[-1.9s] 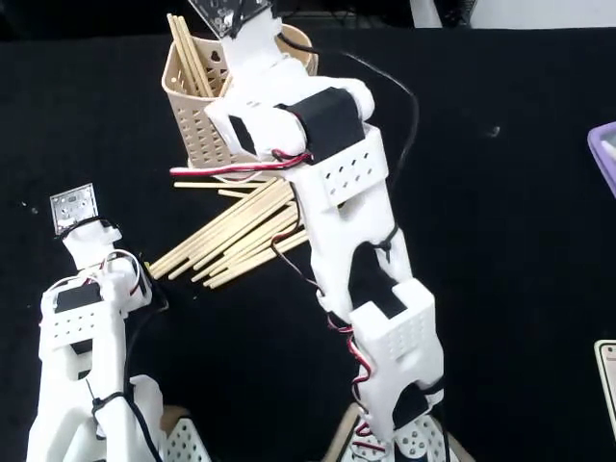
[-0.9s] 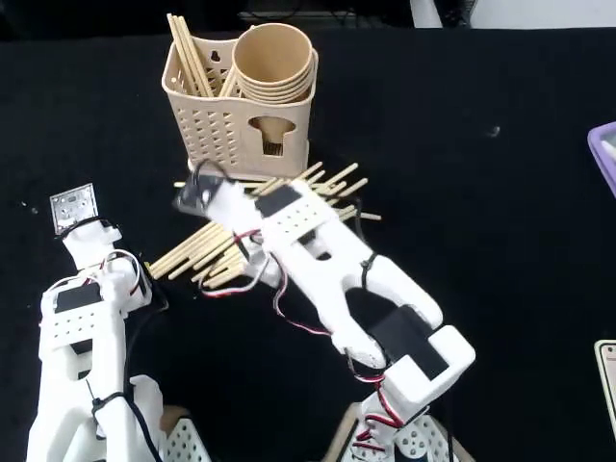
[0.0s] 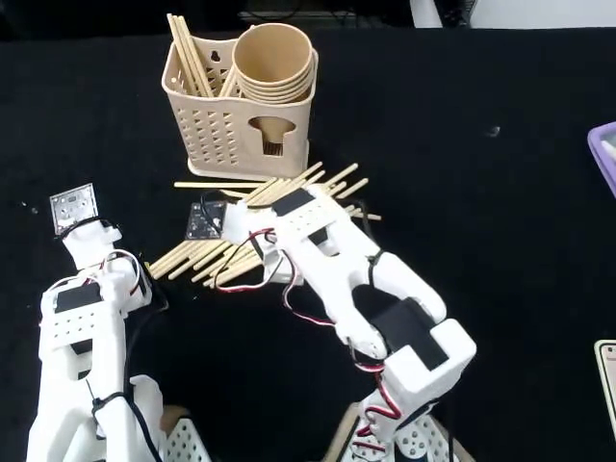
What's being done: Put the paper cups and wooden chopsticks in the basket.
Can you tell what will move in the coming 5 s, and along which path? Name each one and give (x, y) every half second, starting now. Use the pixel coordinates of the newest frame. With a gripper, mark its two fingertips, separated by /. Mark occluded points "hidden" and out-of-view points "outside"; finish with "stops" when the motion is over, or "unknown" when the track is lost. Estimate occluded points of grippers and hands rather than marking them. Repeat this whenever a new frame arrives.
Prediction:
pair of wooden chopsticks: (282, 246) (287, 262) (291, 277) (295, 293) (286, 297) hidden (191, 17) (195, 31) (204, 54) (212, 77) (212, 79)
right gripper: (289, 265)/(293, 241) (290, 276)/(293, 257) (291, 287)/(293, 273) (293, 298)/(294, 289) (288, 303)/(291, 294) (259, 231)/(265, 223) (199, 72)/(209, 70) (181, 17)/(196, 13) (196, 45)/(218, 36) (212, 73)/(241, 58) (221, 197)/(244, 180)

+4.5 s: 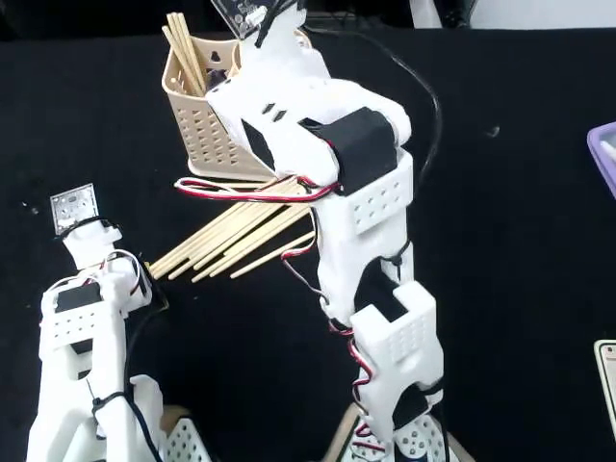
pair of wooden chopsticks: (292, 234) (292, 234) (292, 234) (297, 248) (302, 265) (303, 273) (303, 273) (306, 277) (306, 282) (306, 283) (296, 300)
pair of wooden chopsticks: (280, 222) (280, 222) (280, 222) (293, 240) (303, 253) (306, 256) (306, 256) (303, 256) (302, 256) (302, 256) (298, 271)
pair of wooden chopsticks: (262, 225) (262, 225) (262, 225) (270, 245) (277, 262) (278, 267) (278, 267) (278, 267) (278, 267) (278, 267) (275, 270)
bundle of wooden chopsticks: (229, 226) (229, 226) (229, 226) (238, 244) (246, 260) (248, 265) (248, 265) (248, 265) (248, 265) (248, 265) (248, 259)
right gripper: (212, 73)/(241, 58) (221, 197)/(244, 180) (232, 229)/(254, 212) (241, 247)/(261, 230) (268, 276)/(285, 258) (291, 295)/(306, 273) (311, 308)/(316, 280) (311, 295)/(313, 273) (312, 301)/(318, 278) (313, 311)/(317, 286) (312, 312)/(314, 299)

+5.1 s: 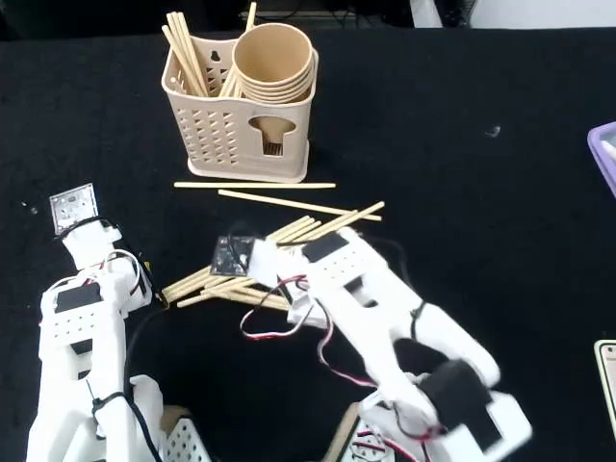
pair of wooden chopsticks: (294, 304) (294, 300) (294, 296) (292, 286) (265, 230) (184, 99) (181, 8) (191, 34) (202, 77) stops
right gripper: (312, 312)/(314, 301) (308, 309)/(311, 299) (304, 306)/(309, 296) (298, 295)/(304, 286) (262, 234)/(269, 226) (172, 97)/(182, 90) (156, 0)/(168, 0) (164, 0)/(177, 0) (211, 45)/(241, 31) (234, 141)/(258, 122) (258, 236)/(275, 212)

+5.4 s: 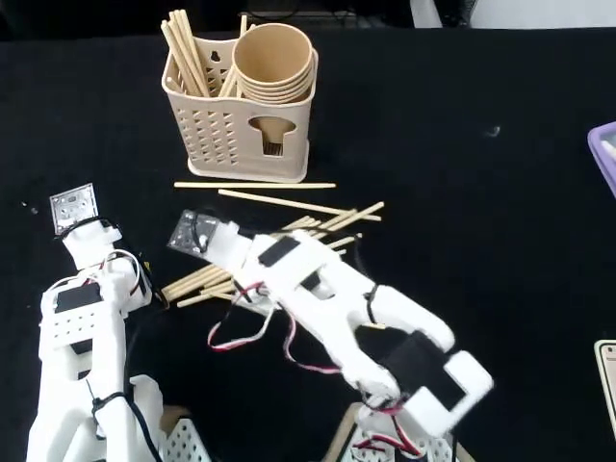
pair of wooden chopsticks: (297, 277) (288, 316) (291, 323) (293, 334) (294, 335) (296, 336) (295, 325) (264, 240) (188, 43) (192, 47) (210, 75)
right gripper: (276, 313)/(289, 285) (277, 311)/(286, 293) (279, 319)/(289, 301) (281, 338)/(290, 321) (285, 338)/(291, 327) (284, 336)/(289, 327) (274, 320)/(280, 311) (225, 216)/(234, 207) (157, 8)/(170, 0) (168, 24)/(189, 16) (206, 83)/(232, 68)

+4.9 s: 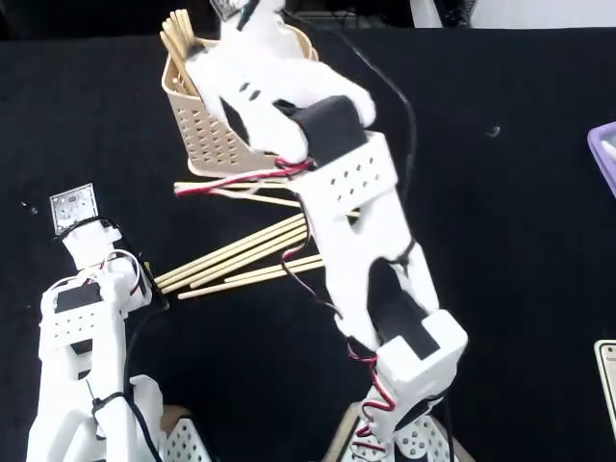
pair of wooden chopsticks: (285, 269) (285, 269) (285, 269) (285, 269) (286, 281) (289, 301) (288, 298) (280, 270) (232, 119) (202, 26) (208, 46)
right gripper: (191, 46)/(217, 31) (245, 181)/(270, 164) (281, 269)/(299, 250) (290, 291)/(300, 266) (293, 289)/(297, 270) (293, 307)/(296, 289) (285, 307)/(290, 292) (277, 272)/(281, 263) (224, 109)/(234, 105) (197, 11)/(212, 10) (220, 45)/(242, 40)

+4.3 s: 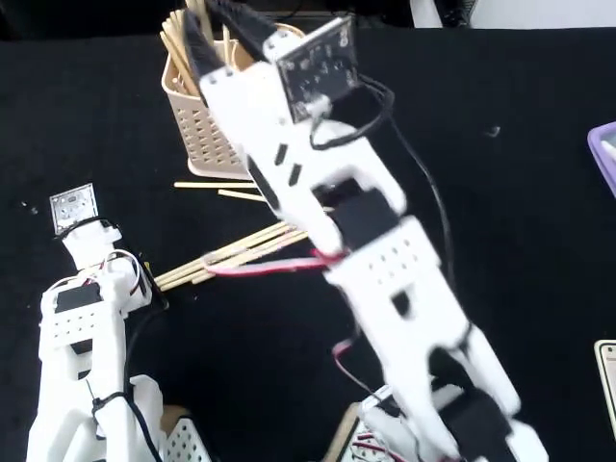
pair of wooden chopsticks: (200, 19) (206, 39) (212, 59) (218, 79) (218, 79) (218, 79) (218, 79) (218, 79) (217, 79) (213, 79) (209, 79)
right gripper: (189, 0)/(202, 0) (212, 34)/(232, 30) (236, 67)/(262, 60) (260, 101)/(292, 90) (321, 178)/(350, 173) (325, 206)/(352, 211) (326, 208)/(352, 213) (332, 210)/(356, 212) (333, 214)/(356, 213) (329, 221)/(348, 218) (324, 227)/(341, 222)

